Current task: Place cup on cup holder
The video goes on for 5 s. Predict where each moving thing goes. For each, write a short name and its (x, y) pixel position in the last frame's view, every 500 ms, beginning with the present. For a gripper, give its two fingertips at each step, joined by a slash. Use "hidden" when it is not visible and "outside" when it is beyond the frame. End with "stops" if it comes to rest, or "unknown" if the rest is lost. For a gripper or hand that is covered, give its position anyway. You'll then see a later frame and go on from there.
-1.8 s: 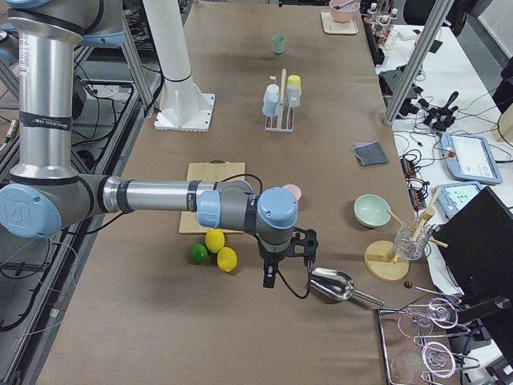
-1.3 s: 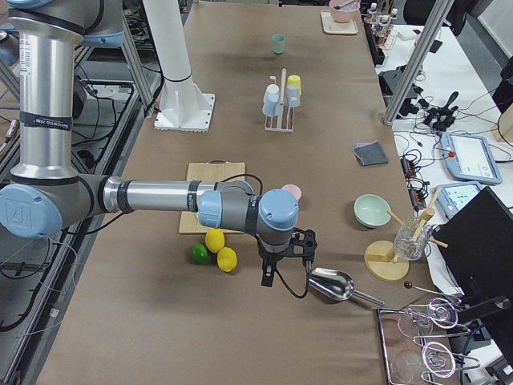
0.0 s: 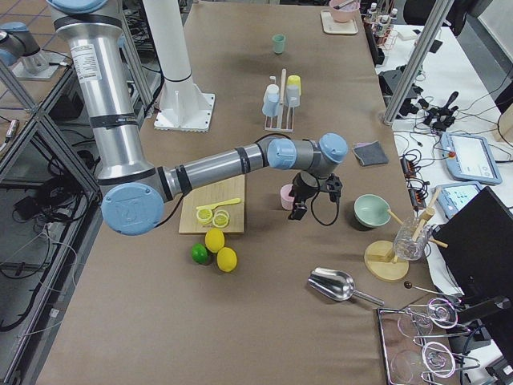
pink cup: (290, 197) (290, 197) (290, 197) (290, 197) (290, 197) (290, 197) (290, 197) (290, 197) (289, 198) (289, 198) (300, 182)
robot's left gripper: outside (316, 5)/(315, 13) (313, 13)/(313, 23) (304, 18)/(303, 28) (300, 23)/(298, 32) (294, 28)/(292, 38) (291, 30)/(288, 40) (288, 34)/(285, 43) (285, 36)/(282, 45) (282, 37)/(279, 47) (277, 40)/(275, 48)
robot's right gripper: (293, 195)/(293, 215) (303, 190)/(305, 210) (310, 187)/(312, 207) (313, 184)/(315, 203) (307, 189)/(310, 208) (305, 188)/(307, 206) (298, 187)/(300, 206) (292, 191)/(294, 210) (287, 194)/(289, 212) (284, 195)/(285, 210) (291, 187)/(293, 201)

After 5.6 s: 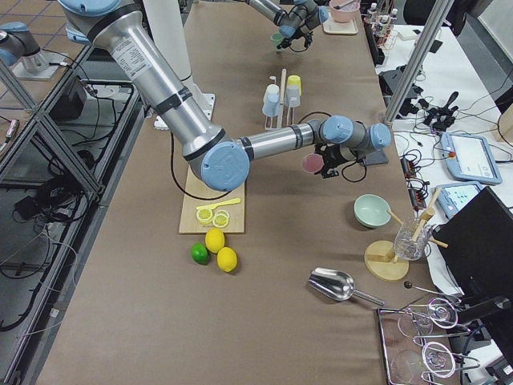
pink cup: (313, 164) (313, 150) (313, 136) (308, 131) (296, 136) (294, 136) (294, 136) (295, 133) (298, 125) (301, 117) (302, 106)
green cup: (278, 41) (295, 38) (312, 35) (326, 29) (337, 19) (324, 27) (306, 38) (291, 49) (284, 56) (277, 63) (275, 66)
robot's left gripper: (278, 41)/(276, 48) (293, 38)/(293, 43) (312, 36)/(312, 41) (329, 31)/(330, 35) (342, 21)/(340, 21) (337, 23)/(331, 22) (317, 30)/(309, 28) (296, 51)/(287, 50) (287, 60)/(277, 59) (284, 63)/(274, 62) (281, 67)/(271, 66)
robot's right gripper: (309, 159)/(313, 174) (317, 144)/(323, 159) (315, 129)/(324, 142) (297, 124)/(310, 132) (286, 129)/(300, 133) (280, 146)/(294, 145) (281, 143)/(297, 138) (285, 134)/(301, 127) (290, 126)/(304, 119) (291, 117)/(305, 110) (294, 108)/(308, 101)

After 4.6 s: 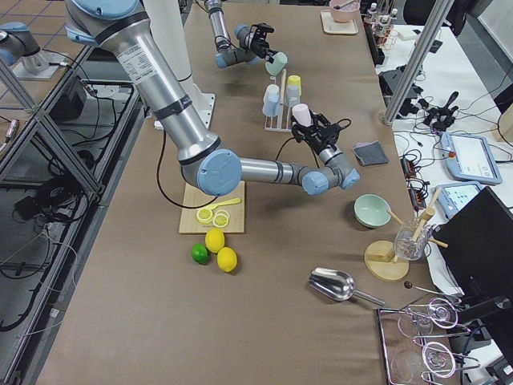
pink cup: (301, 115) (302, 104) (303, 92) (301, 88) (297, 86) (294, 83) (293, 92) (293, 106) stops
green cup: (276, 64) (275, 66) (274, 68) (273, 72) (272, 77) (271, 82) stops
robot's left gripper: (283, 64)/(273, 63) (281, 68)/(271, 67) (281, 68)/(271, 68) (281, 69)/(271, 69) (282, 69)/(272, 69) (285, 64)/(272, 65) (300, 53)/(289, 57) (330, 39)/(324, 48) (338, 28)/(336, 38) (325, 22)/(326, 30) (319, 7)/(320, 14)
robot's right gripper: (292, 115)/(306, 109) (295, 105)/(308, 98) (296, 94)/(308, 87) (291, 89)/(304, 82) (287, 86)/(298, 79) (284, 85)/(295, 78) (283, 87)/(298, 79) (291, 94)/(307, 87) (284, 107)/(301, 101) (275, 112)/(294, 109) (276, 122)/(293, 126)

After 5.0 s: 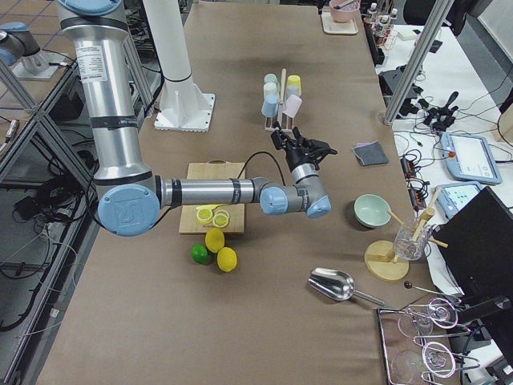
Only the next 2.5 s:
robot's left gripper: (318, 7)/(319, 14) (304, 3)/(304, 10) (294, 2)/(293, 9) stops
robot's right gripper: (276, 123)/(293, 127) (292, 139)/(300, 154) (291, 160)/(287, 180) (270, 177)/(263, 200) (256, 187)/(256, 212) (257, 213)/(263, 237)

